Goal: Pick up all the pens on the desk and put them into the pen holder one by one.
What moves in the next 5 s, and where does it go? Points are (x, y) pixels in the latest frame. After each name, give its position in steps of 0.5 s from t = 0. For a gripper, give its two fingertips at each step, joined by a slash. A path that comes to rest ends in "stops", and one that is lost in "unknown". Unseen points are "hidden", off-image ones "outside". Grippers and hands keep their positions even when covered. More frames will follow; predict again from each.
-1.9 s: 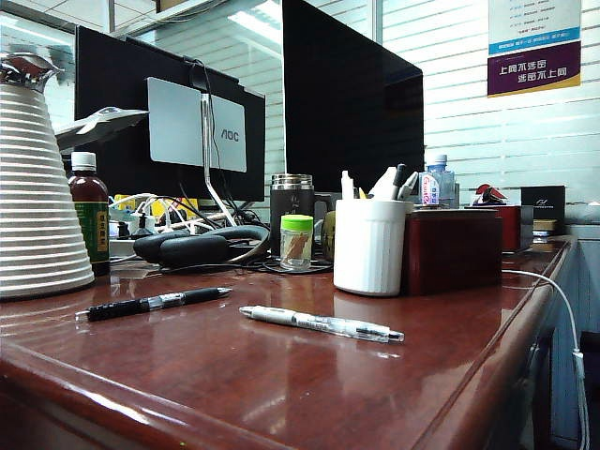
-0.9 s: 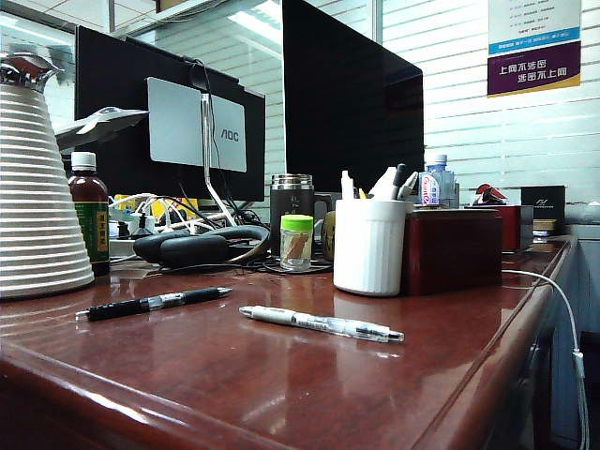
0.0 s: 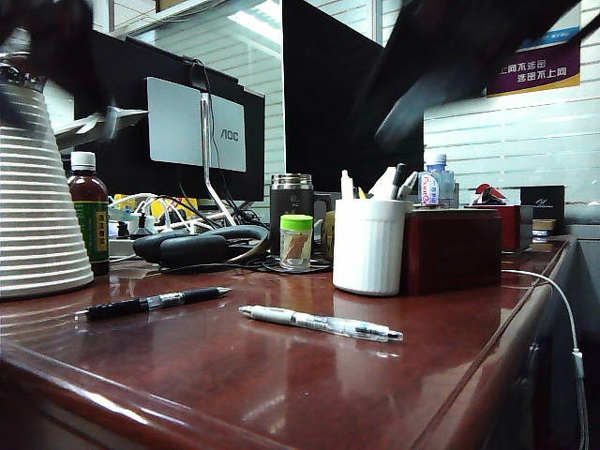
white pen: (322, 323) (322, 323) (322, 323) (320, 323) (314, 319) (295, 81) (325, 88) (347, 129) (352, 164) (349, 212) (349, 213)
robot's left gripper: (38, 152)/(107, 142) (27, 216)/(97, 215) (24, 217)/(94, 216) (15, 224)/(86, 224) (10, 228)/(81, 228) (10, 228)/(81, 229) (5, 227)/(77, 230) (2, 226)/(74, 230) (5, 222)/(78, 226) outside/(70, 240) (33, 215)/(103, 215)
robot's right gripper: (346, 136)/(376, 147) (286, 239)/(322, 241) (290, 340)/(329, 321) (293, 336)/(315, 324) (285, 316)/(289, 315) (253, 29)/(257, 31) (337, 80)/(341, 82) (342, 125)/(346, 126) (344, 161)/(348, 162) (336, 160)/(356, 162) (352, 46)/(373, 52)

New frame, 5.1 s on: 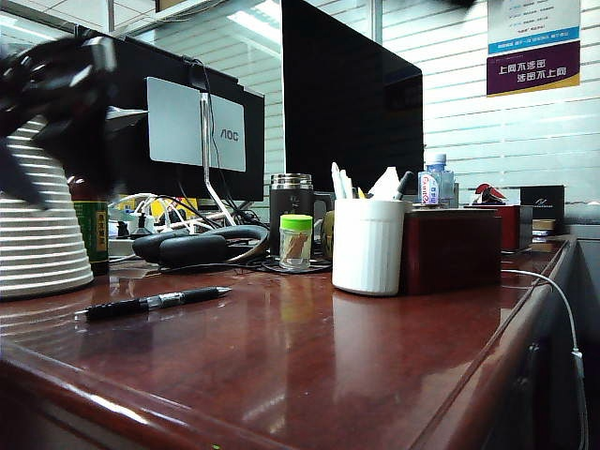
black pen: (154, 303) (154, 303) (154, 303) (163, 284) (198, 216) (242, 152) (344, 111) (364, 139) (362, 164) (364, 184) (364, 214)
robot's left gripper: (63, 206)/(129, 198) (148, 241)/(207, 227) (145, 308)/(206, 300) (167, 313)/(194, 311) (187, 310)/(192, 310) (281, 127)/(284, 124) (364, 75)/(367, 71) (360, 136)/(364, 133) (367, 140)/(371, 138) (359, 155)/(381, 139) (368, 1)/outside
robot's right gripper: outside outside (432, 31)/(469, 65) (347, 95)/(384, 124) (353, 100)/(391, 125) (386, 67)/(429, 81) outside outside (439, 18)/(479, 37) (439, 18)/(479, 37) outside/(484, 19)

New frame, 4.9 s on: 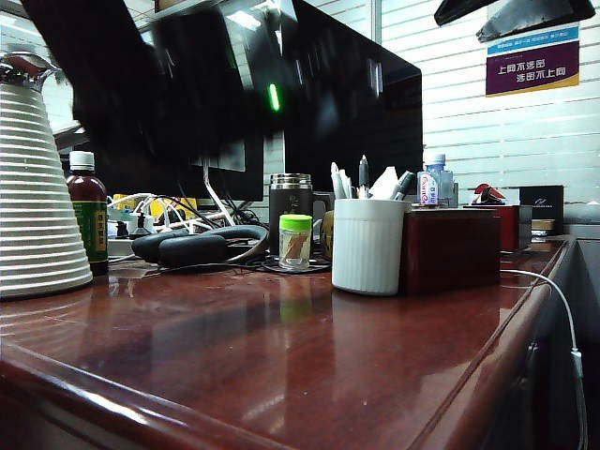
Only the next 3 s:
robot's left gripper: (357, 86)/(379, 68) outside outside outside (21, 75)/(22, 73) outside outside
robot's right gripper: (440, 16)/(480, 35) outside outside outside outside outside outside

